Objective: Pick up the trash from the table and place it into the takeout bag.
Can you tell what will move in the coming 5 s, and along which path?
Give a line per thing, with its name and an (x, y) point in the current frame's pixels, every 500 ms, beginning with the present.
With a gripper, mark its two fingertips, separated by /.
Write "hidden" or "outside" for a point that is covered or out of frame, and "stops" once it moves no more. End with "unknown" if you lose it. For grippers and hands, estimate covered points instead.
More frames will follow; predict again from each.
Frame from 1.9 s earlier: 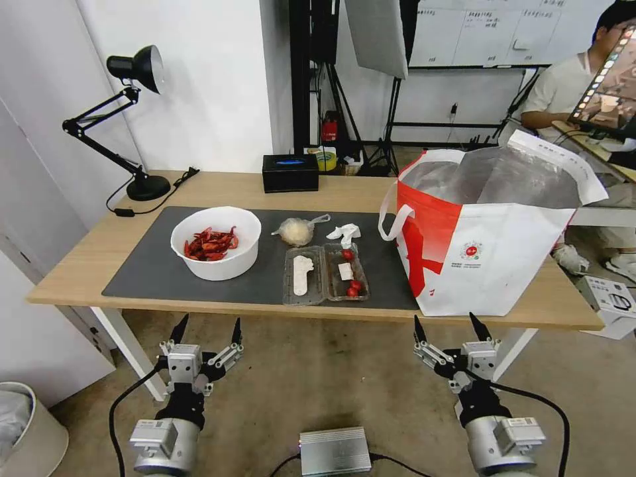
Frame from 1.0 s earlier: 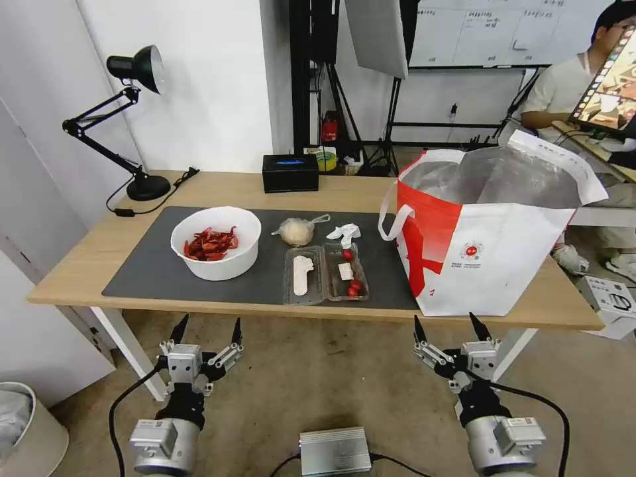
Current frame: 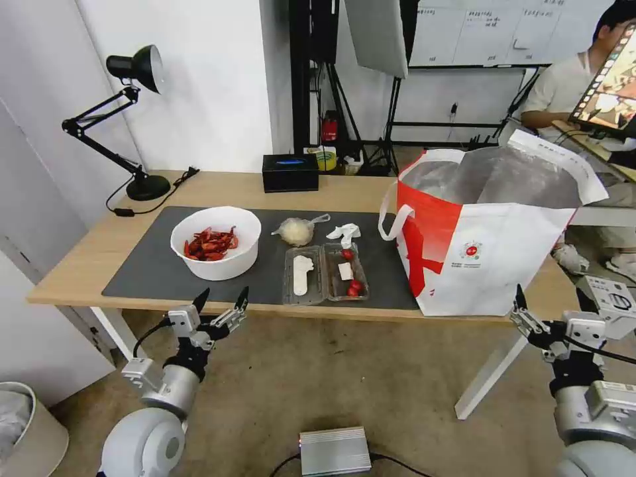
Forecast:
robot's left gripper: (208, 291)/(248, 288) (228, 287)/(265, 283) (265, 293)/(288, 269) (319, 296)/(340, 271) (331, 308)/(350, 281) (320, 310)/(338, 283) (314, 308)/(334, 282) (305, 302)/(326, 278) (303, 298)/(322, 273) (298, 286)/(321, 265) (296, 266)/(323, 252)
robot's right gripper: (580, 294)/(519, 289) (581, 291)/(511, 287) (561, 287)/(495, 286) (565, 294)/(499, 292) (565, 300)/(499, 298) (566, 303)/(500, 300) (568, 304)/(502, 300) (559, 306)/(494, 302) (553, 309)/(490, 305) (535, 308)/(475, 305) (519, 309)/(460, 307)

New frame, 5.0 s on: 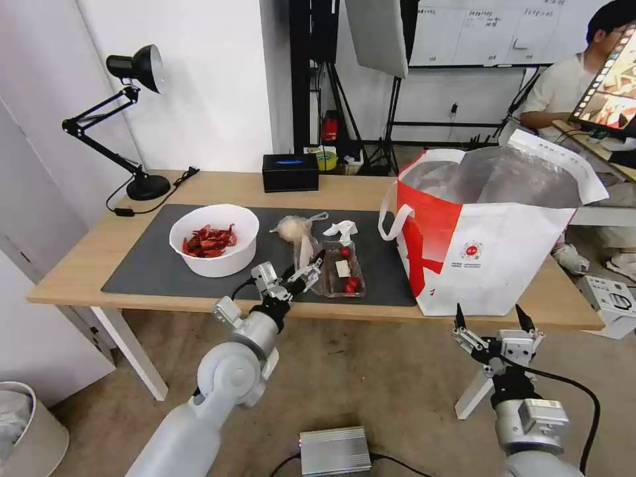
robot's left gripper: (296, 266)/(323, 252) (320, 262)/(348, 253) (326, 257)/(352, 259) (328, 252)/(330, 254) (343, 262)/(343, 262) (335, 267)/(335, 268) (341, 269)/(341, 269) (350, 280)/(350, 281) (350, 289)/(350, 289) stops
robot's right gripper: (519, 309)/(460, 307) (516, 308)/(457, 307) (493, 312)/(439, 310) (440, 303)/(395, 300) (420, 294)/(383, 285) (396, 284)/(364, 271) (387, 271)/(357, 255) (376, 270)/(347, 254) (366, 273)/(338, 255) (360, 269)/(333, 251) (351, 267)/(338, 258)

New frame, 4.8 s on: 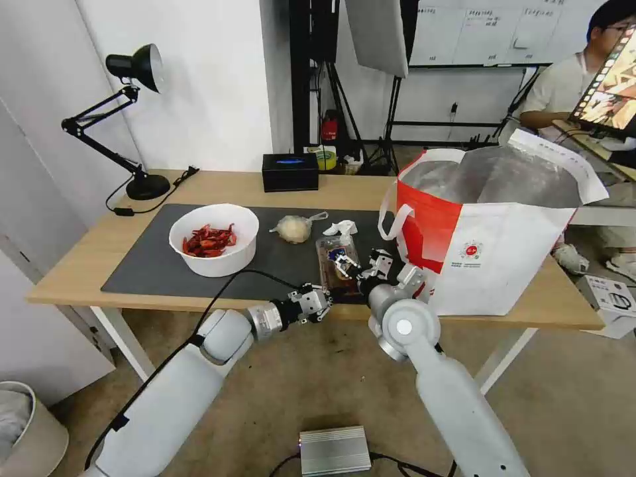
clear plastic clamshell box: (340, 266) (340, 267) (339, 267) (339, 268) (343, 265) (358, 250) (396, 211) (457, 156) (498, 135) (521, 138) (539, 141)
robot's left gripper: (348, 288)/(348, 289) (347, 288)/(347, 289) (340, 278)/(347, 289) (286, 260)/(311, 287) (217, 253)/(254, 269) (205, 254)/(244, 263) (188, 260)/(227, 265) (187, 258)/(226, 263) (187, 266)/(227, 271) (189, 274)/(229, 279) (190, 280)/(230, 284)
robot's right gripper: (355, 268)/(335, 255) (348, 265)/(344, 262) (350, 265)/(350, 265) (350, 263)/(350, 263) (351, 257)/(351, 257) (369, 251)/(369, 251) (404, 218)/(404, 218) (488, 156)/(488, 156) (560, 110)/(560, 110) (572, 115)/(572, 115) (562, 141)/(562, 141)

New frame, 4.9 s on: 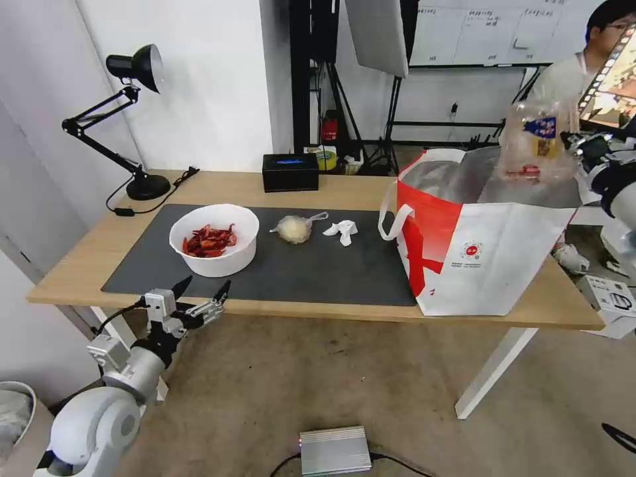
robot's left gripper: (190, 279)/(230, 283) (184, 280)/(225, 285) (179, 278)/(221, 283) (180, 279)/(221, 283) (182, 279)/(222, 282) (185, 281)/(225, 283) (172, 287)/(213, 286) (172, 289)/(213, 287) (168, 289)/(209, 288) (166, 290)/(207, 288) (161, 290)/(203, 288)
robot's right gripper: (564, 137)/(564, 137) (553, 158)/(552, 158) (546, 176)/(536, 156) (543, 144)/(514, 118) (526, 176)/(476, 174) (524, 210)/(468, 214) (514, 251)/(460, 253) (499, 278)/(447, 277) (476, 290)/(426, 291) (461, 290)/(414, 292) (407, 275)/(365, 289)

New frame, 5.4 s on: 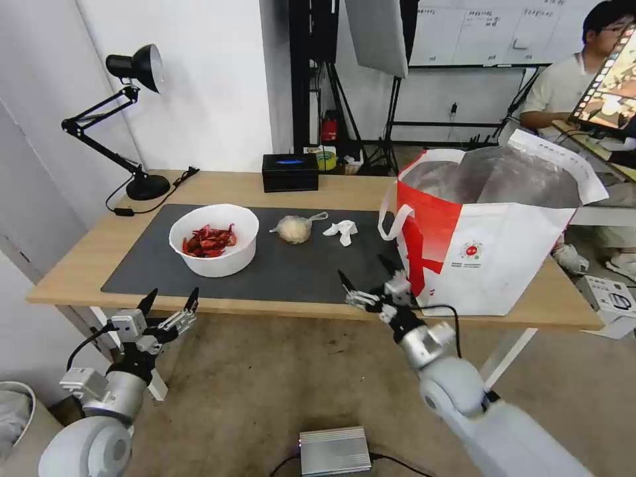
crumpled white tissue: (342, 231) (342, 231) (342, 231) (342, 231) hidden hidden hidden hidden (343, 218) (335, 206) (332, 201)
robot's left gripper: (155, 292)/(197, 289) (152, 288)/(196, 286) (154, 286)/(197, 281) (155, 288)/(197, 283) (160, 287)/(201, 282) (167, 287)/(208, 284) (170, 289)/(211, 286) (171, 291)/(211, 287) (169, 291)/(211, 287) (163, 289)/(206, 286) (156, 283)/(200, 283)
robot's right gripper: (377, 256)/(340, 273) (351, 236)/(316, 251) (336, 211)/(302, 222) (347, 208)/(313, 212) (356, 220)/(322, 220) (353, 227)/(320, 224) (352, 230)/(326, 228) (345, 230)/(336, 229) (340, 227)/(339, 227) (333, 212)/(333, 212) (331, 212)/(331, 212)

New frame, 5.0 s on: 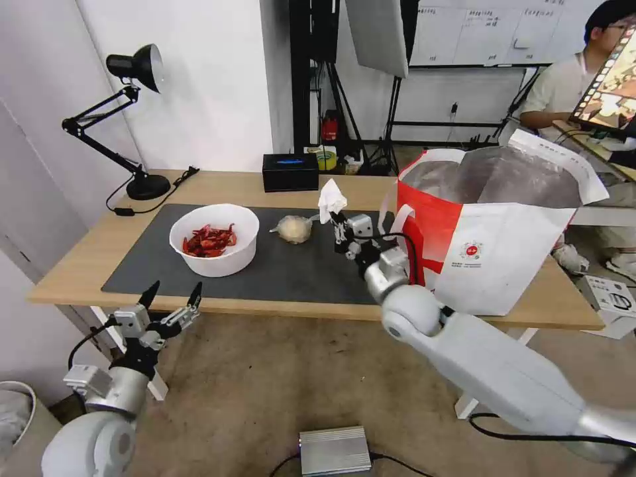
crumpled white tissue: (332, 201) (371, 211) (432, 191) (521, 131) (537, 130) hidden hidden hidden hidden hidden hidden
robot's left gripper: (156, 283)/(200, 283) (164, 286)/(208, 288) (175, 291)/(218, 295) (177, 299)/(219, 304) (185, 300)/(226, 305) (190, 300)/(230, 307) (190, 298)/(231, 304) (188, 298)/(228, 303) (184, 296)/(225, 302) (176, 296)/(218, 300) (170, 298)/(212, 299)
robot's right gripper: (331, 212)/(331, 212) (369, 222)/(369, 222) (431, 203)/(431, 203) (514, 147)/(514, 147) (535, 131)/(535, 131) (534, 170)/(534, 170) (539, 183)/(517, 177) (548, 179)/(501, 165) (538, 121)/(483, 124) (514, 178)/(455, 190) (506, 252)/(451, 257)

